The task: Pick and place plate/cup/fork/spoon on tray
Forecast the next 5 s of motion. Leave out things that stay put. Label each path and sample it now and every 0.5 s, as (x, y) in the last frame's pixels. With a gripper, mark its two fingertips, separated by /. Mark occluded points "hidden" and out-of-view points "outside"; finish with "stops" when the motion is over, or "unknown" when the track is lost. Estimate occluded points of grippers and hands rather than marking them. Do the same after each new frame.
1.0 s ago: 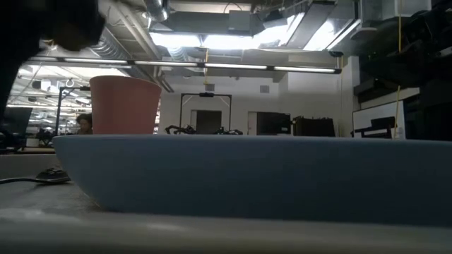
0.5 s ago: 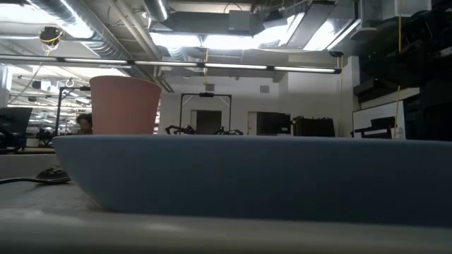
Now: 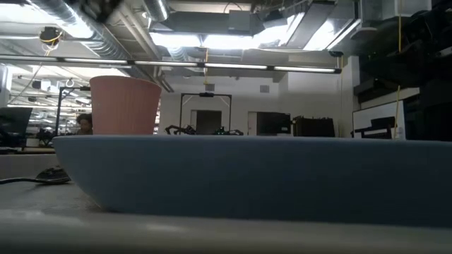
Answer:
robot's left gripper: outside (138, 30)/(137, 29) (168, 61)/(168, 60) (164, 70)/(164, 70) (124, 54)/(123, 53) (118, 64)/(116, 63) stops
robot's right gripper: (357, 74)/(356, 74) (357, 74)/(356, 74) (357, 74)/(356, 74) (357, 74)/(356, 74) (357, 74)/(356, 74) (357, 74)/(356, 74) (357, 74)/(356, 75) (357, 74)/(356, 75) (358, 69)/(357, 70) (363, 64)/(362, 65) (363, 64)/(362, 64)

